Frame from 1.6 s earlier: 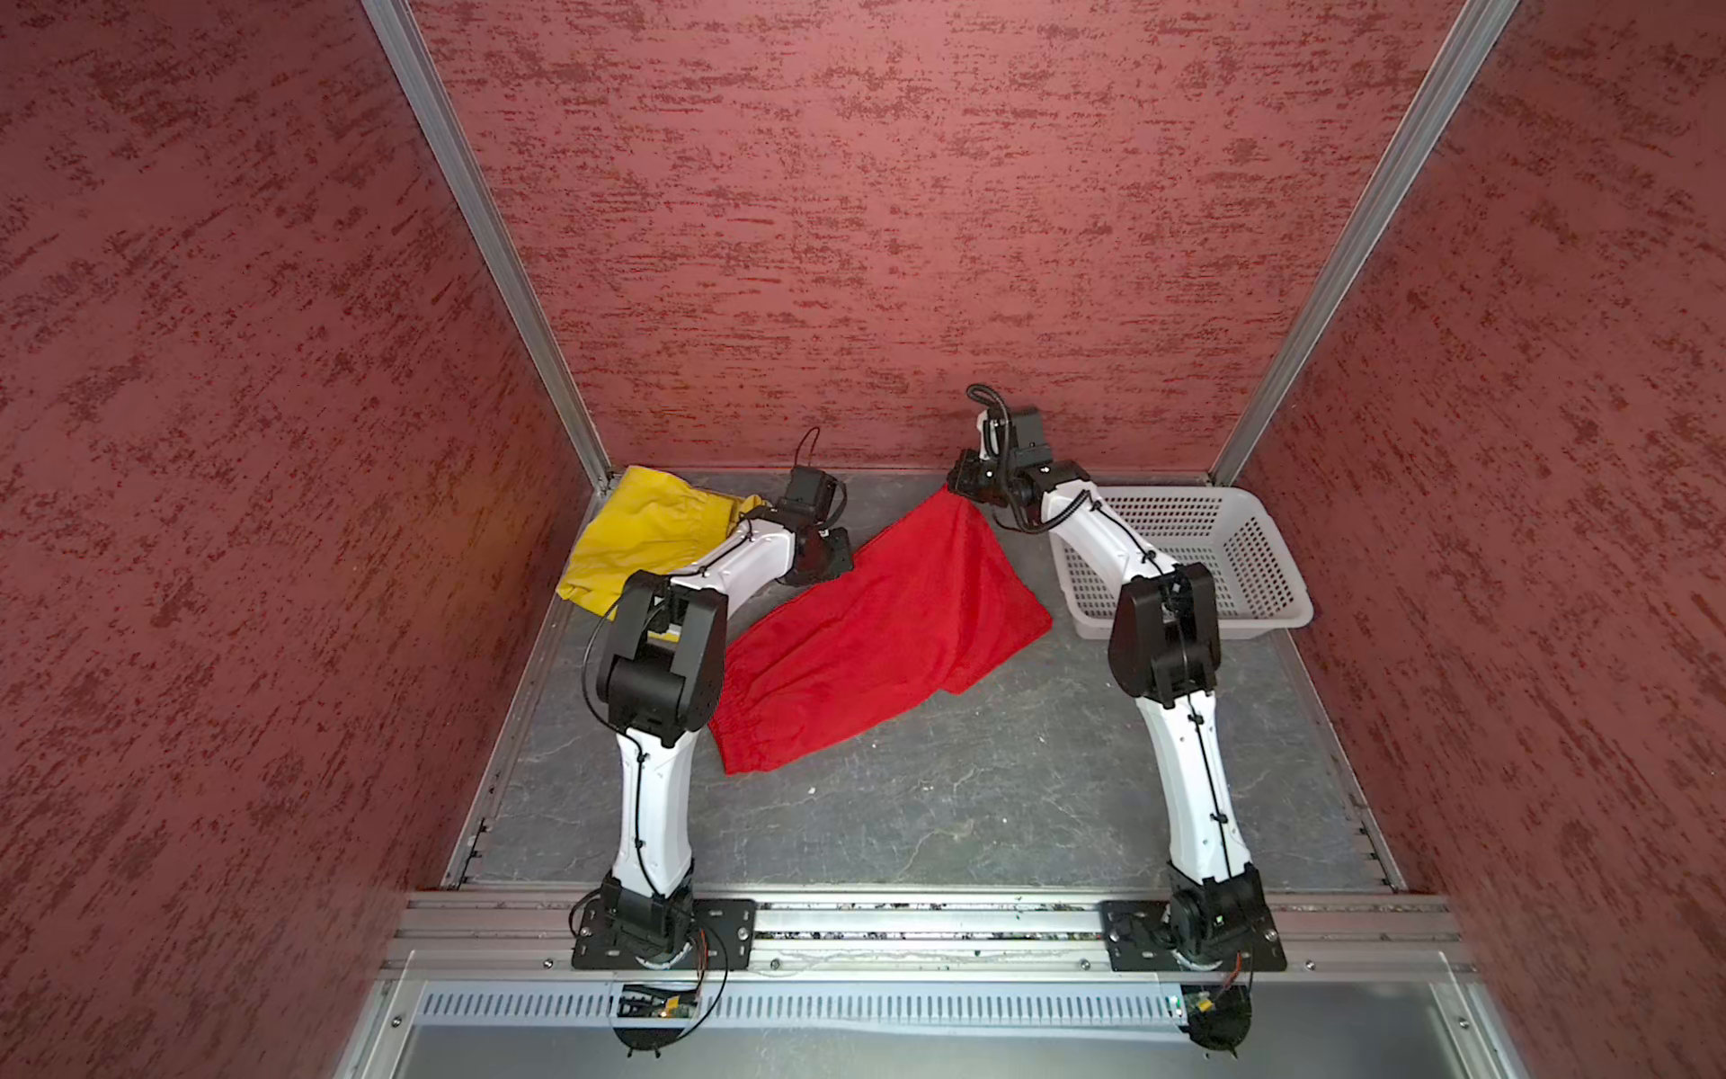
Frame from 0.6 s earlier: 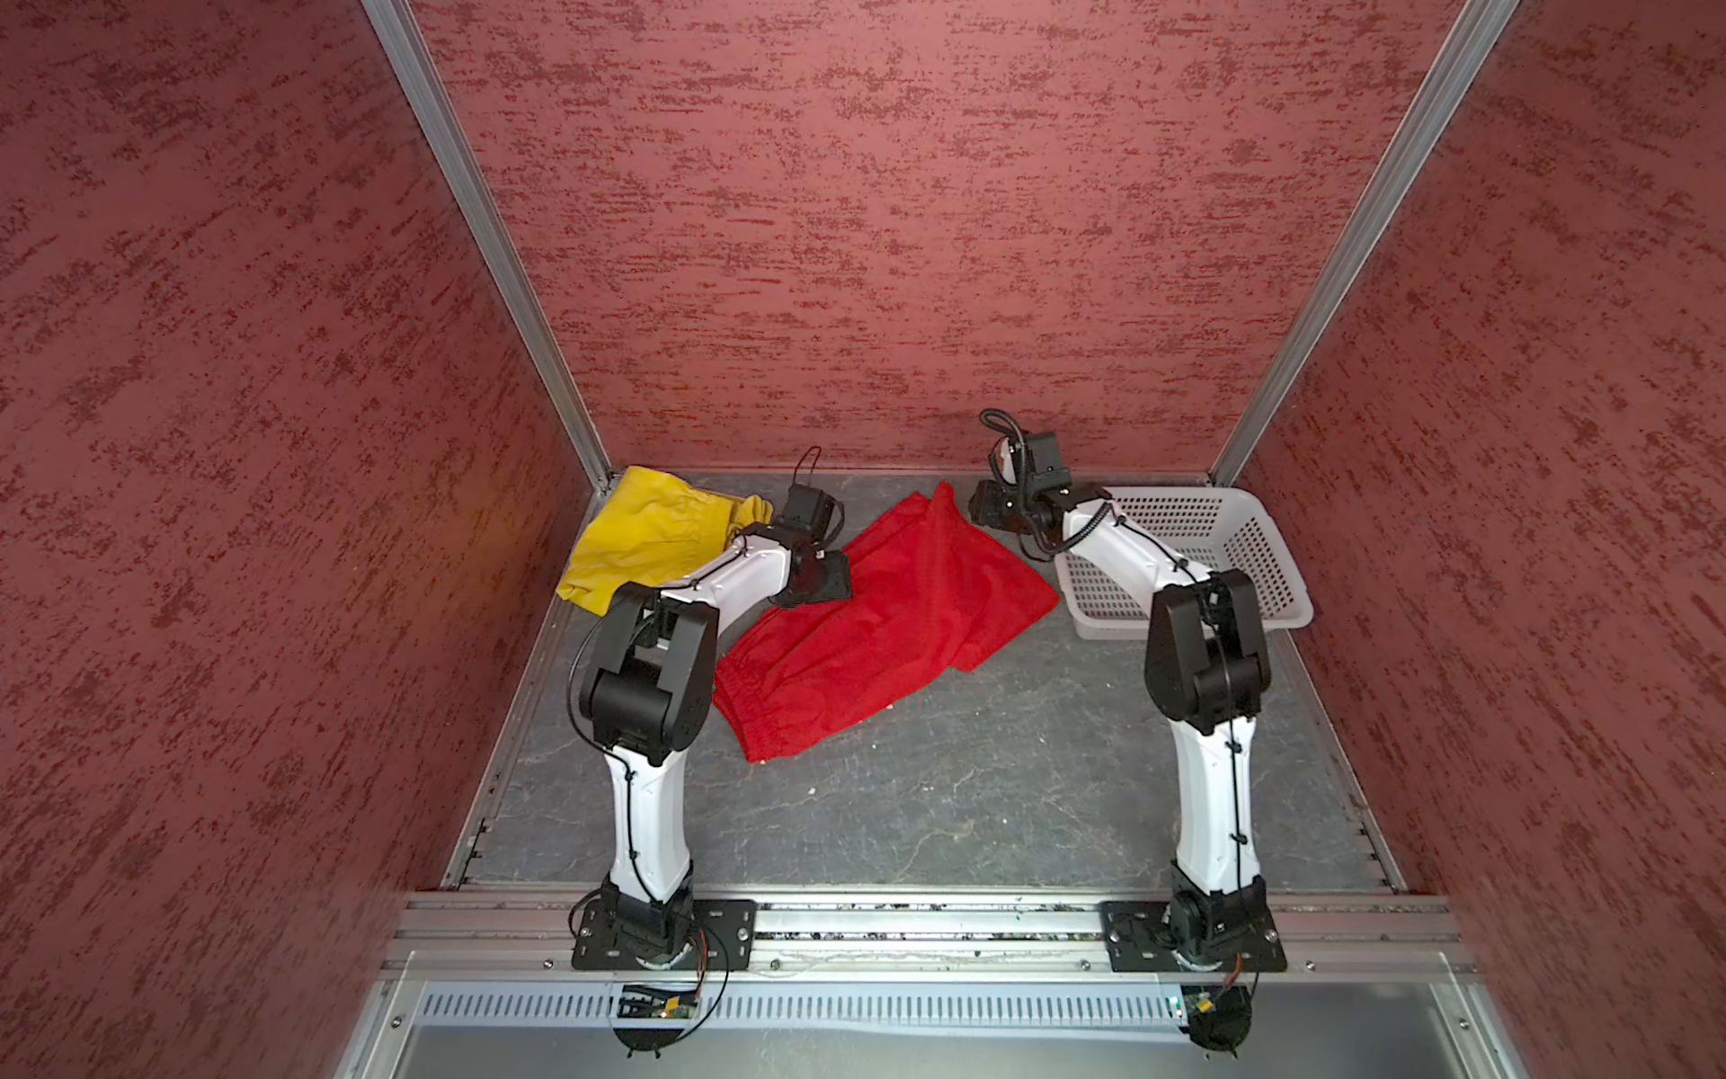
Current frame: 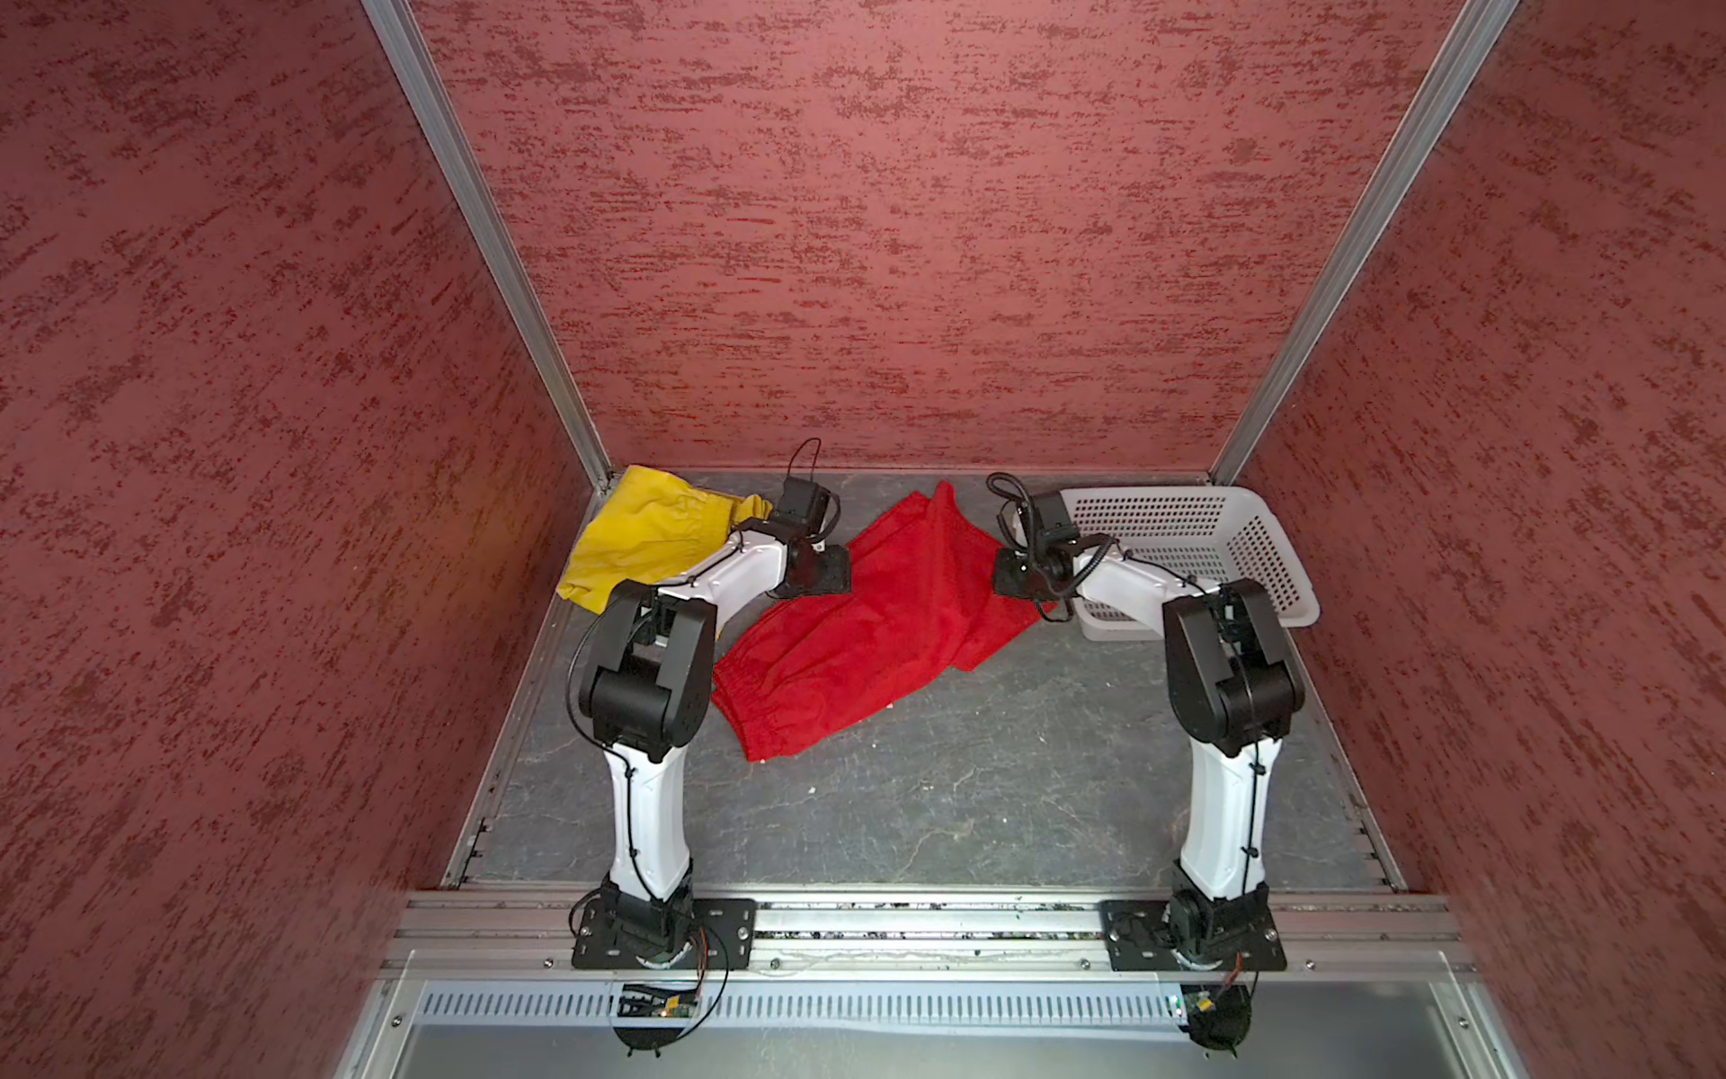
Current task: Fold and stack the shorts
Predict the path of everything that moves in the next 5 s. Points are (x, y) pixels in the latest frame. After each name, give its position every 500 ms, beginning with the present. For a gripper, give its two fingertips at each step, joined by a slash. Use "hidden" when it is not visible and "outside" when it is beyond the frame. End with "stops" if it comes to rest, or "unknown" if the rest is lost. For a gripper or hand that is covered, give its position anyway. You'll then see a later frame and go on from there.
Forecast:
robot's left gripper: (808, 583)/(846, 579) (826, 579)/(852, 578) (826, 571)/(854, 571) (837, 574)/(838, 574) (805, 557)/(805, 556) (773, 572)/(810, 566) (802, 623)/(855, 628) (783, 714)/(844, 721) (772, 743)/(787, 742) (767, 705)/(796, 702) (658, 620)/(715, 577)
robot's right gripper: (994, 578)/(1014, 581) (992, 577)/(1011, 581) (990, 581)/(1008, 585) (989, 583)/(1007, 587) (999, 583)/(1017, 588) (1003, 583)/(1021, 587) (989, 587)/(1019, 594) (995, 600)/(1032, 610) (998, 579)/(1025, 588) (976, 551)/(1008, 558) (812, 630)/(868, 589)

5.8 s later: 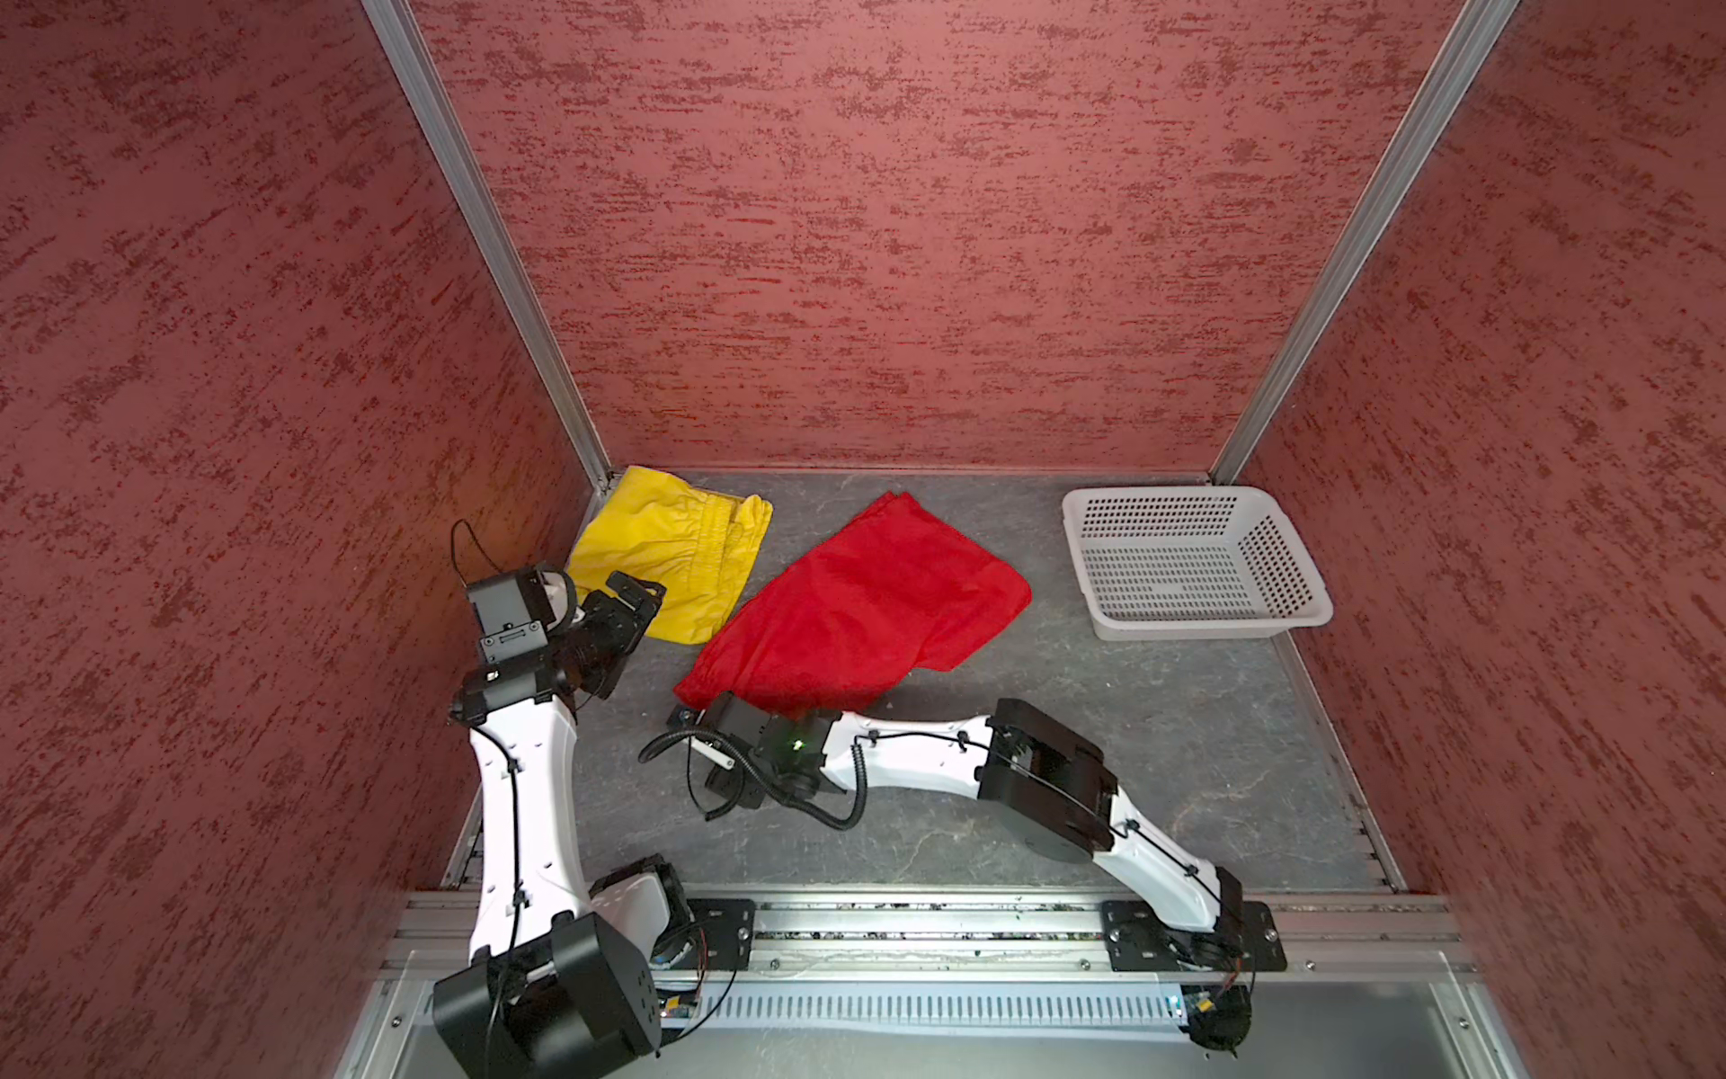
red shorts: (860, 607) (887, 593) (903, 585) (903, 585) (903, 585) (868, 602) (850, 634) (855, 648) (873, 654) (882, 661) (887, 664)
robot's left gripper: (628, 647)/(661, 589) (670, 703)/(708, 648) (710, 700)/(755, 651) (739, 699)/(779, 649) (758, 660)/(759, 658) (731, 630)/(734, 627) (719, 577)/(723, 575) (752, 566)/(756, 564) (810, 560)/(815, 560) (906, 609)/(919, 614) (921, 619)/(975, 632)
robot's right gripper: (718, 778)/(738, 739) (752, 722)/(755, 719) (759, 677)/(761, 676) (760, 672)/(763, 671) (751, 683)/(761, 680) (837, 608)/(838, 608) (812, 690)/(812, 690) (862, 666)/(862, 666) (958, 729)/(958, 729) (959, 732)/(959, 732) (985, 734)/(985, 734)

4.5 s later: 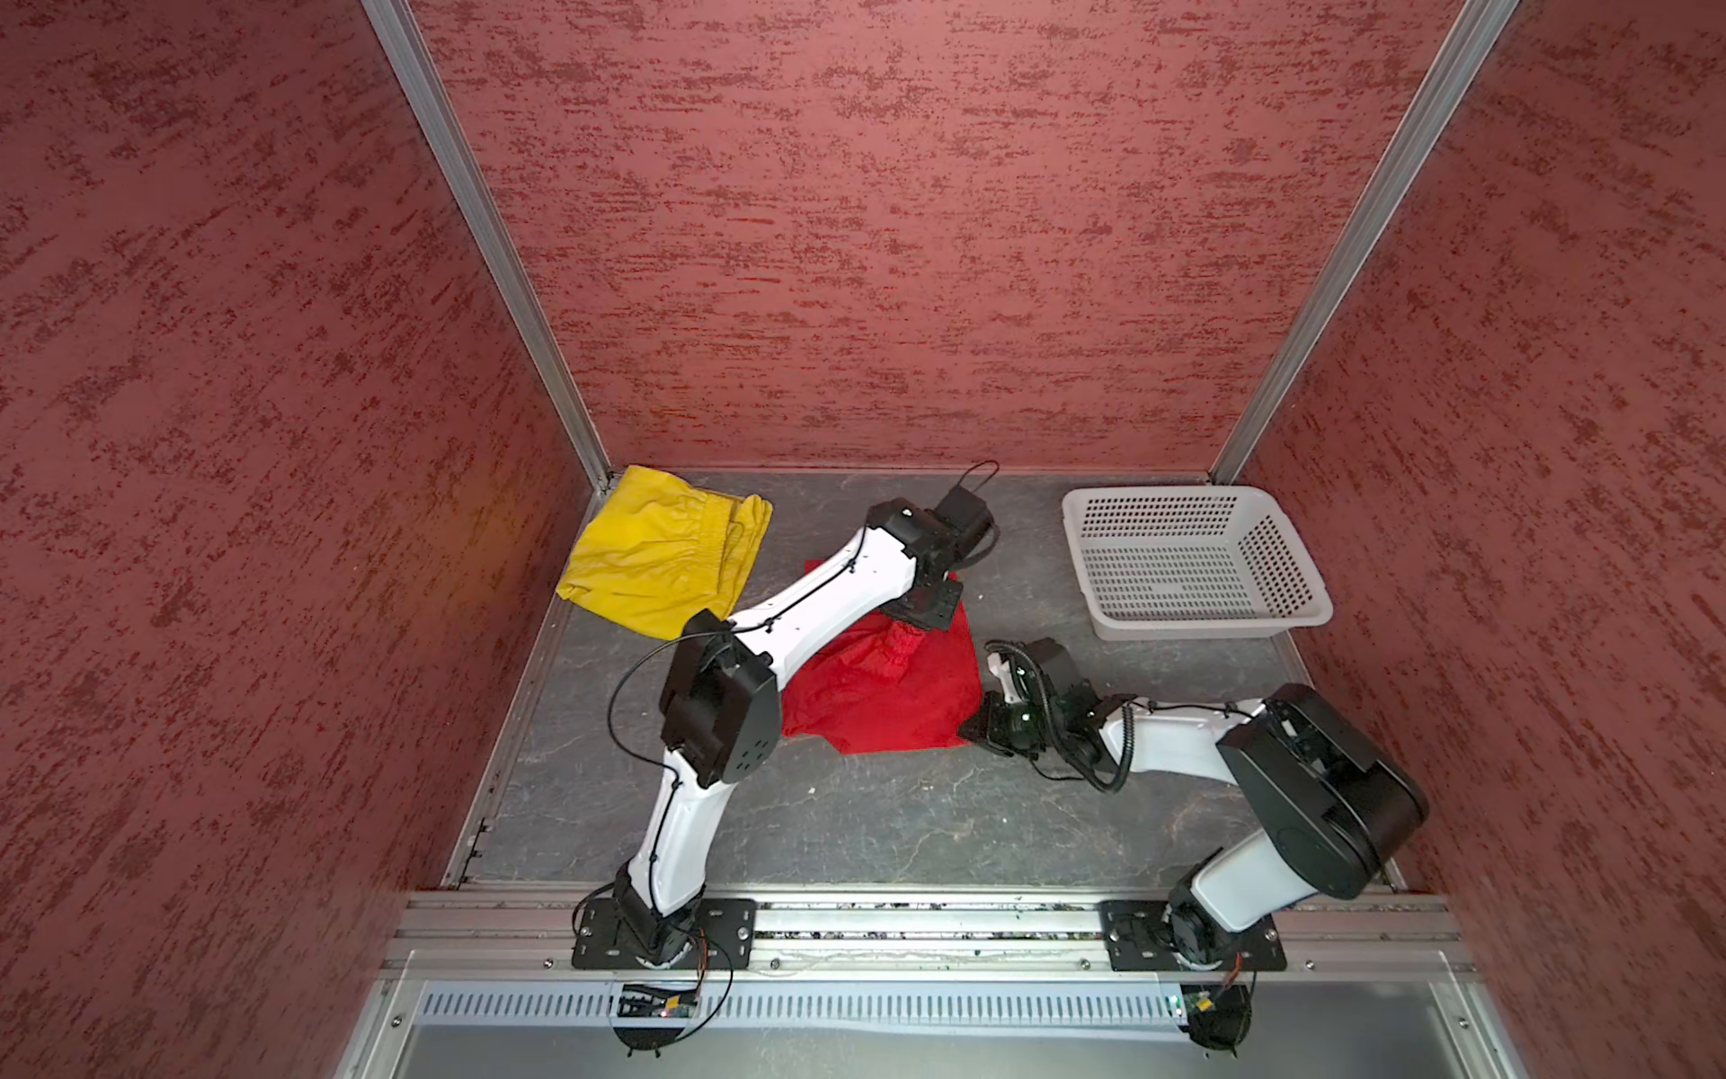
red shorts: (882, 661) (887, 664) (887, 655) (885, 653) (885, 651) (895, 644) (850, 600) (792, 559) (754, 554) (739, 557) (723, 560)
robot's left gripper: (906, 609)/(918, 614) (921, 619)/(975, 632) (792, 619)/(833, 607) (787, 667)/(828, 647) (791, 674)/(832, 653) (830, 668)/(831, 667) (806, 561)/(808, 560) (743, 501)/(745, 501) (685, 492)/(687, 492) (587, 508)/(641, 499) (644, 513)/(686, 506)
robot's right gripper: (959, 732)/(959, 732) (985, 734)/(985, 734) (947, 629)/(947, 629) (941, 649)/(941, 649) (941, 642)/(941, 642) (941, 644)/(942, 645) (943, 627)/(945, 628) (947, 628)/(949, 629) (947, 638)/(948, 639) stops

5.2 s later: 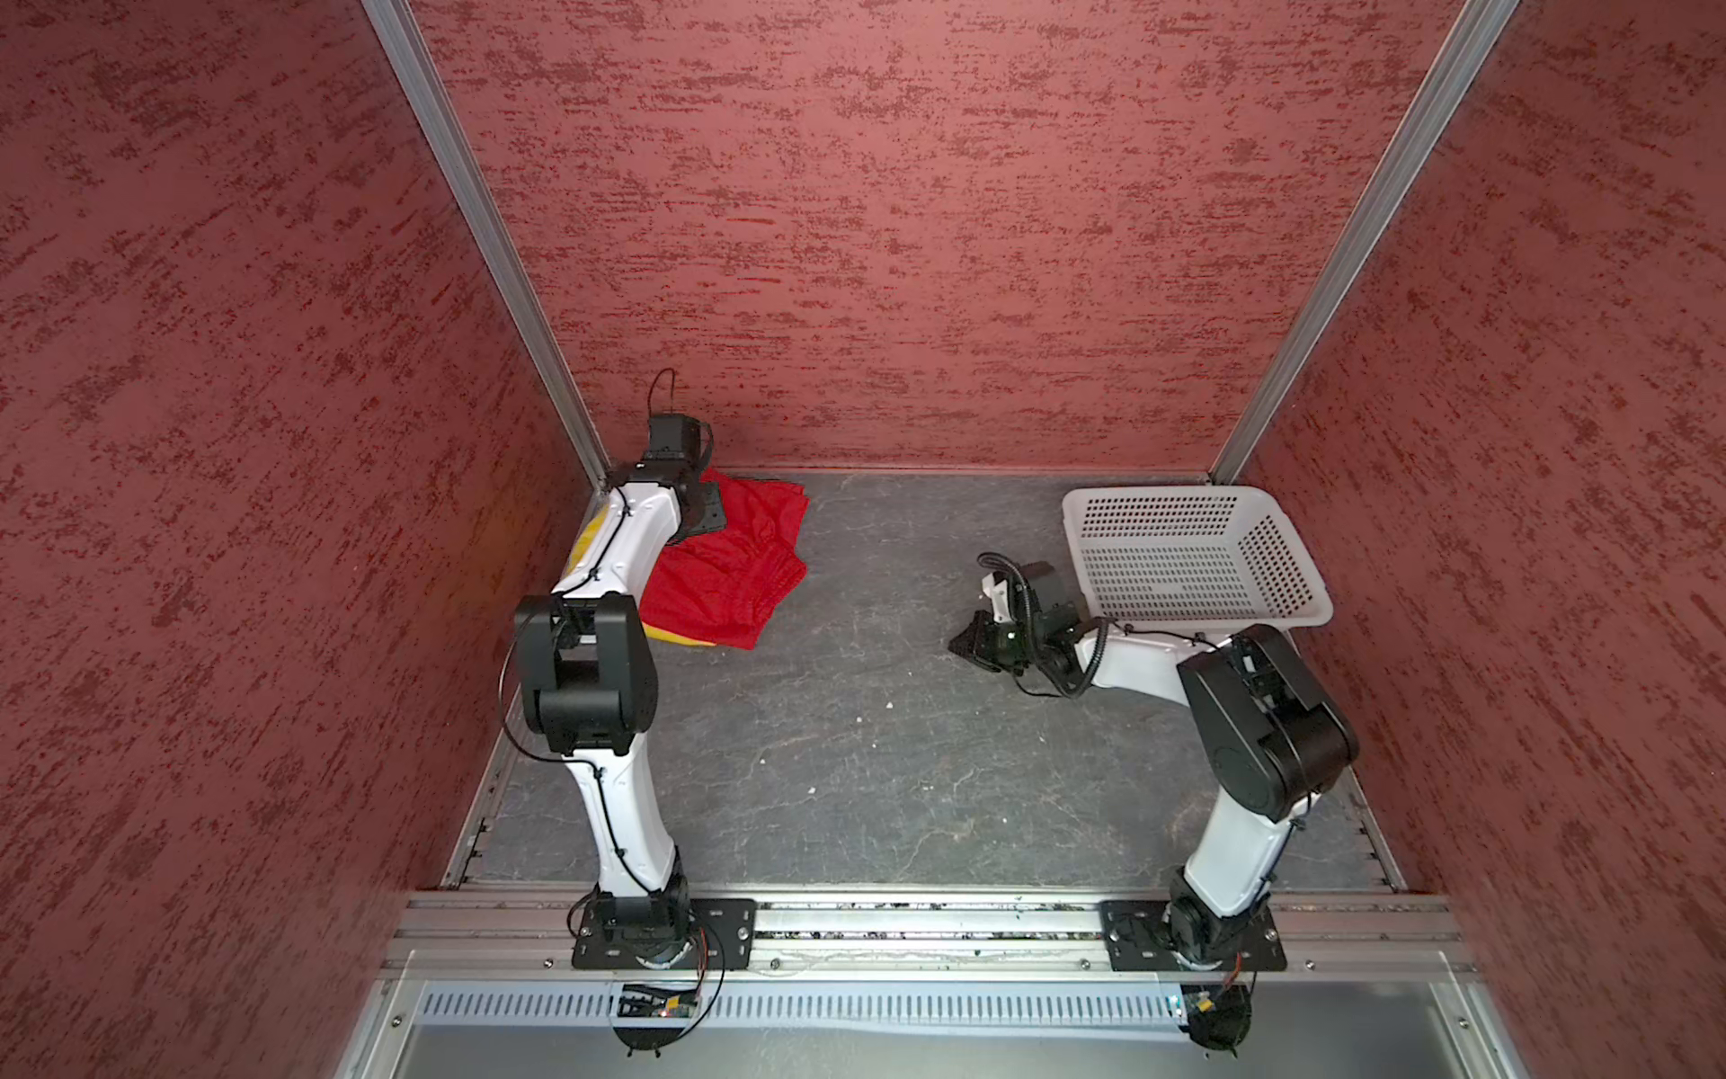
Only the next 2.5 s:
robot's left gripper: (676, 522)/(708, 516) (720, 560)/(739, 555) (713, 532)/(744, 522) (699, 485)/(769, 470) (680, 585)/(747, 569) (654, 617)/(720, 600)
robot's right gripper: (950, 645)/(952, 646) (952, 645)/(954, 646) (970, 595)/(981, 598) (1099, 525)/(1170, 541) (1125, 615)/(1204, 626) (1152, 619)/(1224, 639)

